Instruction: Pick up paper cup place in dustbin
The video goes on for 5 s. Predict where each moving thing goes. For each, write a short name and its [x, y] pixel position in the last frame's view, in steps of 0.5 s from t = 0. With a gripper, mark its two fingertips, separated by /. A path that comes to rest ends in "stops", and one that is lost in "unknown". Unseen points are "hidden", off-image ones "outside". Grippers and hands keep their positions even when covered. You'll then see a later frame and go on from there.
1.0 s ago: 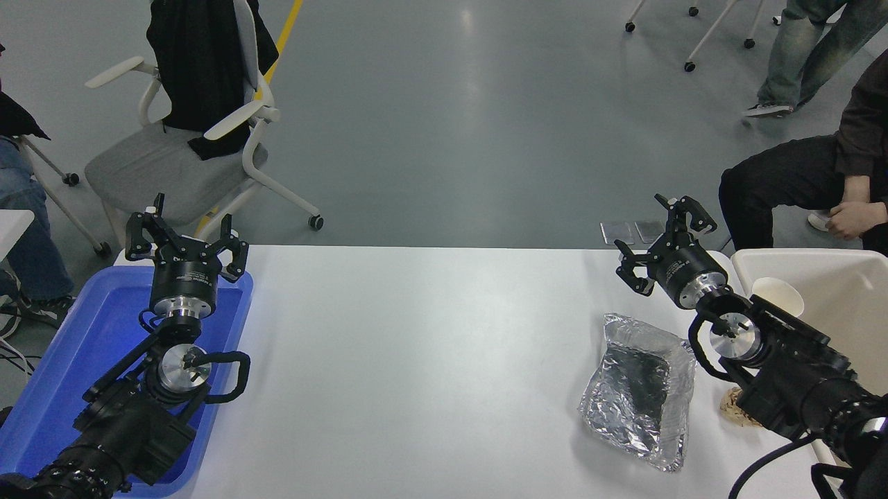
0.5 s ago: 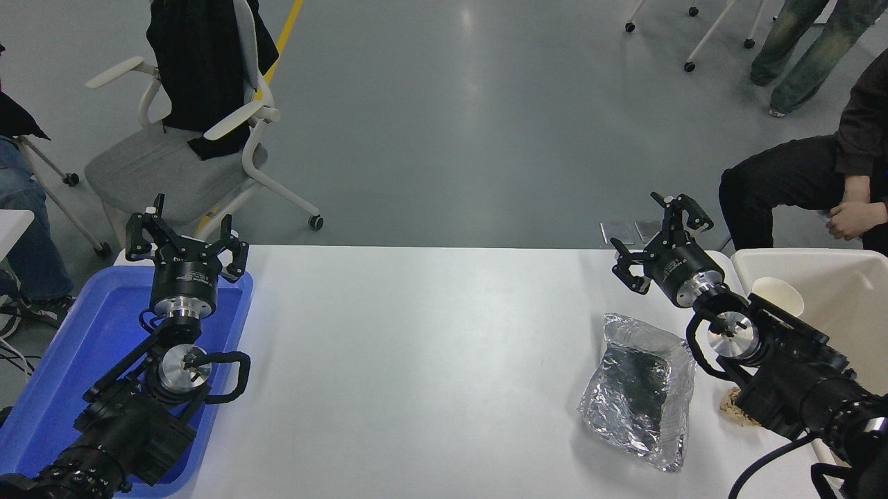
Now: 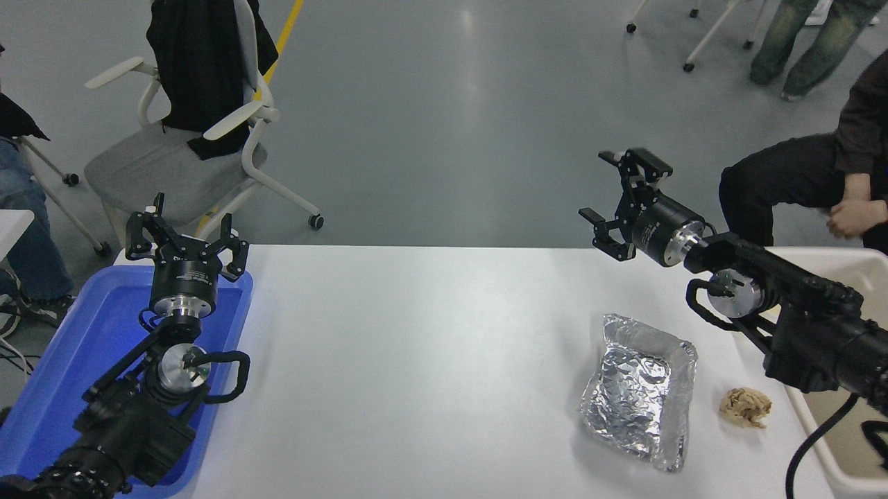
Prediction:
robot's right gripper: [600, 160]/[581, 212] [552, 205]/[592, 233] [631, 283]/[695, 280] [666, 308]/[748, 312] [650, 301]/[731, 309] [730, 271]/[801, 259] [803, 266]/[873, 254] [804, 283]/[872, 280] [784, 294]/[845, 301] [799, 310]/[810, 312] [796, 314]/[796, 314]

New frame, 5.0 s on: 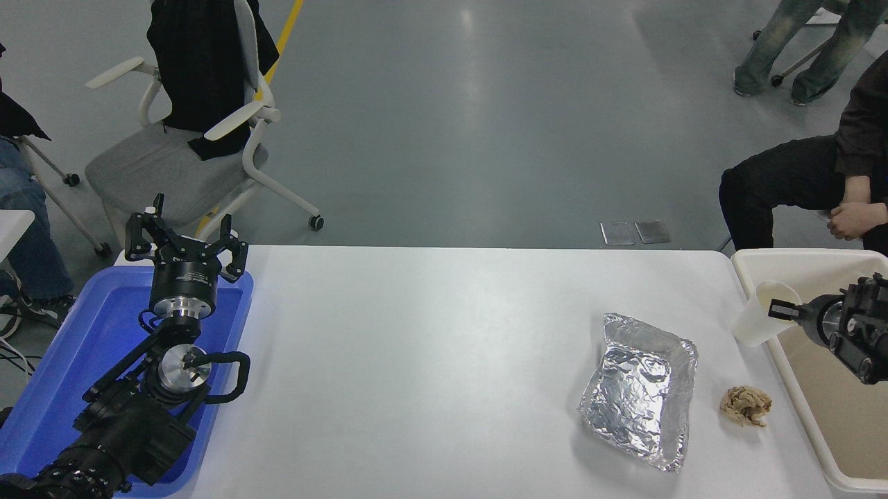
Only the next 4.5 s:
white paper cup: [766, 312] [762, 278] [816, 203] [862, 152] hidden hidden [860, 349] hidden hidden hidden
robot's right gripper: [796, 314]/[796, 314] [790, 278]/[790, 278] [852, 188]/[852, 188] outside outside outside outside [842, 334]/outside [796, 274]/[859, 292] [685, 266]/[752, 263]

